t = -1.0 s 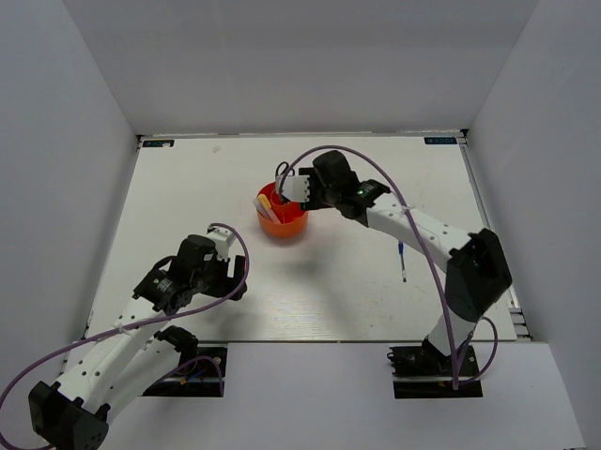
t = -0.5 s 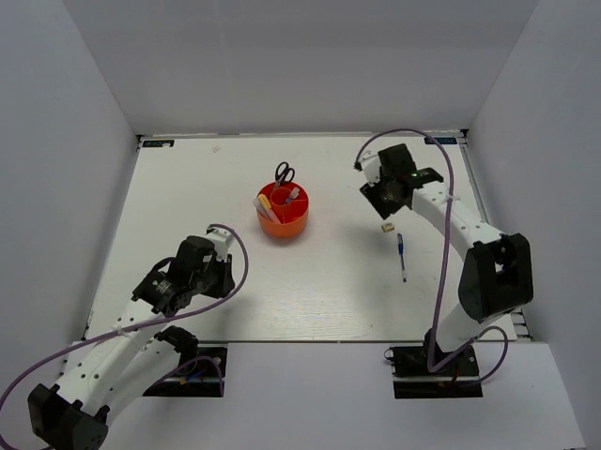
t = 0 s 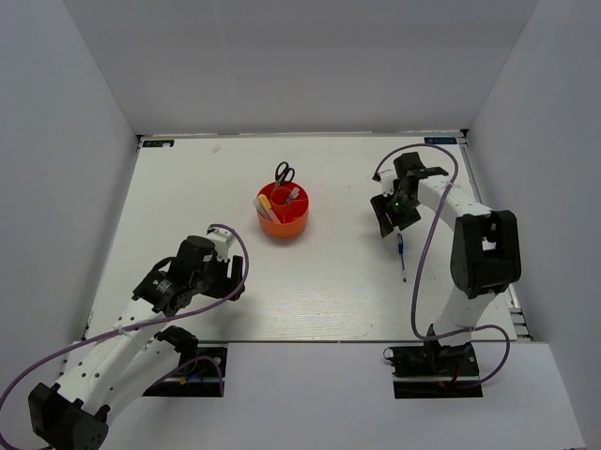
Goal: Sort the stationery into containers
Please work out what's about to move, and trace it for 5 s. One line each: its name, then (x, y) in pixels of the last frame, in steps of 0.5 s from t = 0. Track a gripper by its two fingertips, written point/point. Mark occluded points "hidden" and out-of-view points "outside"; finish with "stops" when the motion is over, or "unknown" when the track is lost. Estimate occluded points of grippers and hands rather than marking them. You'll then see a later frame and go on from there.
small tan eraser: hidden (388, 227) (387, 226) (352, 202) (313, 181) (302, 186) (300, 186) hidden hidden hidden hidden
robot's left gripper: (220, 281)/(243, 287) (220, 281)/(243, 287) (220, 281)/(243, 287) (220, 282)/(243, 288) (219, 283)/(243, 289) (219, 284)/(242, 290) (219, 284)/(242, 290) (219, 284)/(242, 290) (229, 285)/(231, 286) (218, 283)/(242, 288) (218, 282)/(242, 288)
robot's right gripper: (383, 235)/(399, 229) (381, 225)/(396, 220) (386, 226)/(392, 223) (350, 189)/(356, 186) (302, 180)/(308, 178) (297, 181)/(303, 182) (294, 180)/(301, 182) (293, 183)/(302, 185) (336, 187)/(339, 187) (395, 237)/(403, 235) (399, 248)/(408, 247)

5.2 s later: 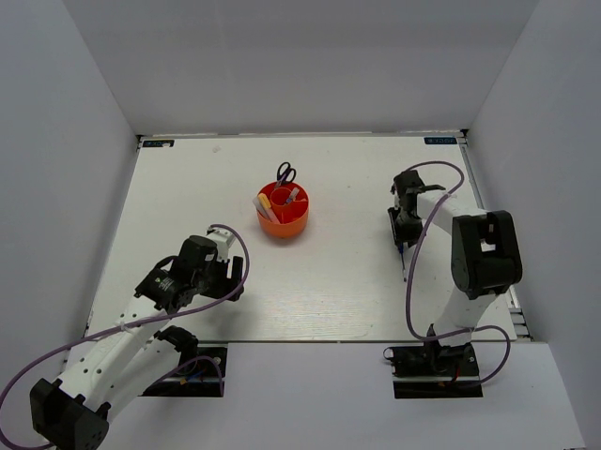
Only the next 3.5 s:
blue pen: (402, 257) (404, 257) (379, 225) (338, 186) (303, 188) (303, 184) (301, 197) (300, 211)
robot's right gripper: (400, 247)/(408, 246) (400, 243)/(401, 243) (378, 210)/(379, 210) (338, 172)/(339, 172) (304, 174)/(304, 174) (306, 172)/(306, 172) (305, 187)/(305, 187) (299, 196)/(311, 197)

